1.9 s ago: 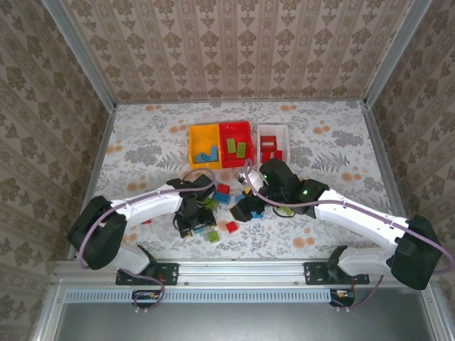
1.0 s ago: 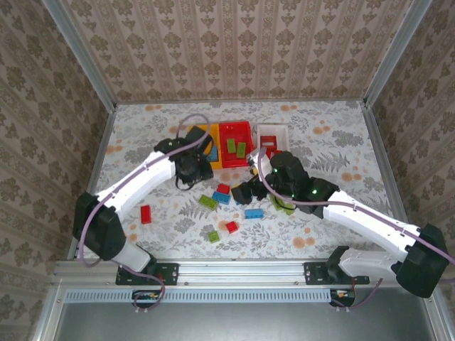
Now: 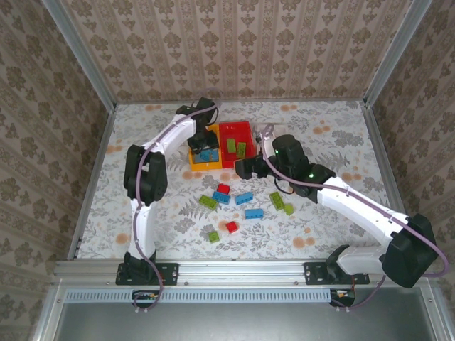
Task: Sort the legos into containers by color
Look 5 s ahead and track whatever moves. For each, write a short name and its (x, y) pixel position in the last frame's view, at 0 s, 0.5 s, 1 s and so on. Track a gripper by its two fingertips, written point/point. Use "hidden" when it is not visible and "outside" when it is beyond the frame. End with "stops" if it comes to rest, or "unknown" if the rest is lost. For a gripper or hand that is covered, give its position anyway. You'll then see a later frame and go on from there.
long green lego brick: (277, 201) (277, 201) (277, 201) (277, 201) hidden hidden hidden (231, 145) stops
robot's left gripper: (200, 152)/(212, 149) (206, 153)/(221, 151) (221, 188)/(236, 190) (218, 185)/(233, 187) (205, 171)/(222, 171) (192, 176)/(210, 175) (183, 180)/(200, 178) (173, 188)/(189, 183) (188, 193)/(204, 190) (231, 189)/(247, 197) (241, 194)/(252, 205)
robot's right gripper: (237, 162)/(259, 154) (268, 185)/(290, 182) (269, 202)/(286, 197) (272, 198)/(278, 196) (241, 155)/(247, 154) (227, 151)/(238, 151) (229, 148)/(243, 147) (230, 170)/(244, 166) (240, 180)/(257, 174) (266, 192)/(286, 186) (276, 198)/(297, 193)

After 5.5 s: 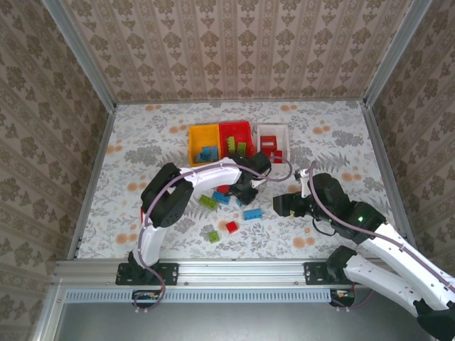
blue lego brick: (244, 200) hidden hidden (198, 150) (198, 151) (198, 151) (198, 151) (198, 151) (198, 151) (198, 151) hidden
robot's left gripper: (242, 197)/(245, 200) (213, 157)/(218, 158) (199, 133)/(204, 134) (192, 139)/(204, 142) (177, 138)/(191, 139) (127, 190)/(143, 183) (113, 207)/(131, 199) (106, 211)/(126, 203) (105, 212)/(125, 204) (133, 207)/(150, 200) (202, 172)/(218, 171)
robot's right gripper: (275, 199)/(296, 194) (259, 194)/(278, 187) (232, 171)/(251, 163) (223, 164)/(241, 158) (207, 184)/(224, 174) (162, 220)/(179, 205) (144, 225)/(162, 209) (135, 222)/(153, 207) (151, 215)/(156, 211) (191, 193)/(197, 189) (263, 145)/(270, 145)

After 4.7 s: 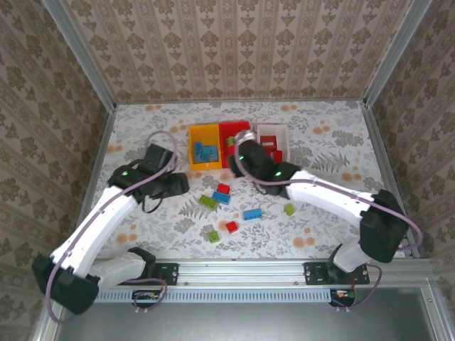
blue lego brick: (252, 214) (252, 214) (252, 214) (252, 214) (252, 214) (252, 214) hidden hidden hidden hidden (206, 144)
robot's left gripper: (166, 189)/(183, 185) (221, 159)/(237, 159) (239, 149)/(254, 149) (238, 153)/(253, 154) (225, 174)/(240, 177) (243, 206)/(254, 220) (250, 213)/(255, 221) (241, 193)/(245, 197) (204, 147)/(209, 148) (201, 141)/(209, 140) (197, 146)/(212, 145)
robot's right gripper: (231, 159)/(238, 156) (267, 137)/(274, 138) (274, 136)/(281, 137) (268, 135)/(282, 135) (262, 136)/(278, 135) (271, 193)/(290, 194) (280, 203)/(299, 206) (276, 199)/(293, 201) (238, 182)/(255, 172) (224, 163)/(242, 152) (271, 171)/(291, 172)

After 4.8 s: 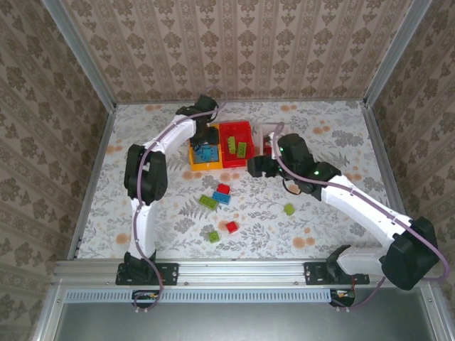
small green lego brick: (289, 209) (289, 209) (289, 209) hidden hidden hidden hidden hidden (237, 138) stops
robot's left gripper: (200, 144)/(213, 142) (206, 151)/(223, 151) (219, 180)/(234, 184) (226, 185)/(240, 187) (205, 162)/(221, 162) (203, 159)/(219, 159) (196, 166)/(213, 165) (208, 191)/(225, 194) (213, 193)/(235, 201) (212, 193)/(232, 201) (214, 193)/(229, 199)
robot's right gripper: (250, 162)/(270, 157) (279, 196)/(299, 199) (282, 212)/(297, 214) (285, 210)/(289, 210) (240, 161)/(245, 160) (232, 135)/(240, 134) (236, 140)/(251, 139) (247, 179)/(264, 174) (251, 193)/(268, 187) (252, 195)/(269, 190) (250, 195)/(266, 191)

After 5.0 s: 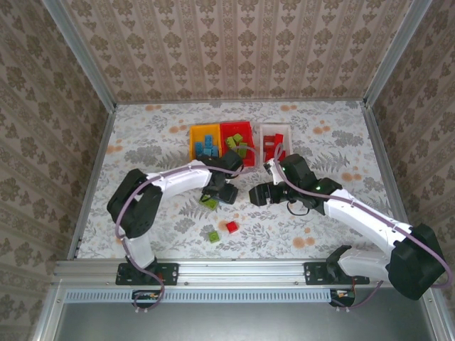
blue lego brick: (220, 196) (209, 162) (203, 143) (203, 143) hidden (203, 142) hidden hidden (203, 142) stops
small red lego brick: hidden hidden (223, 189) (223, 189) hidden hidden hidden hidden hidden hidden (272, 155)
robot's left gripper: (214, 193)/(228, 198) (201, 146)/(217, 149) (195, 138)/(212, 141) (191, 134)/(212, 136) (182, 170)/(203, 169) (181, 179)/(202, 177) (185, 181)/(206, 180) (219, 168)/(239, 171) (218, 173)/(240, 178) (188, 208)/(209, 197) (199, 215)/(214, 198)
robot's right gripper: (250, 195)/(266, 191) (233, 160)/(249, 158) (226, 148)/(242, 147) (229, 167)/(245, 164) (221, 201)/(236, 190) (219, 195)/(231, 184) (225, 190)/(230, 186) (271, 152)/(278, 152) (268, 151)/(282, 151) (240, 177)/(256, 168) (238, 194)/(252, 183)

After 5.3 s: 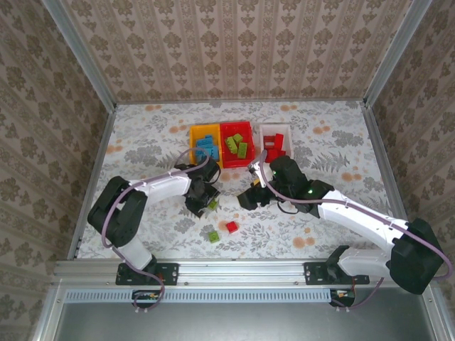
long green lego brick: (208, 202) (208, 194) (235, 152) (237, 151) (238, 154) (238, 157) (238, 158) (238, 158) hidden hidden hidden
robot's left gripper: (202, 212)/(212, 200) (206, 201)/(211, 195) (233, 149)/(240, 146) (237, 147)/(244, 146) (229, 152)/(243, 150) (200, 173)/(217, 171) (188, 199)/(202, 198) (191, 200)/(206, 199) (219, 177)/(233, 177) (247, 157)/(262, 159) (236, 165)/(254, 167)
robot's right gripper: (238, 197)/(251, 186) (239, 194)/(253, 184) (251, 159)/(267, 155) (252, 157)/(269, 154) (249, 175)/(265, 169) (232, 232)/(248, 220) (226, 233)/(240, 226) (233, 222)/(241, 219) (275, 161)/(283, 162) (277, 150)/(286, 152) (273, 147)/(287, 150)

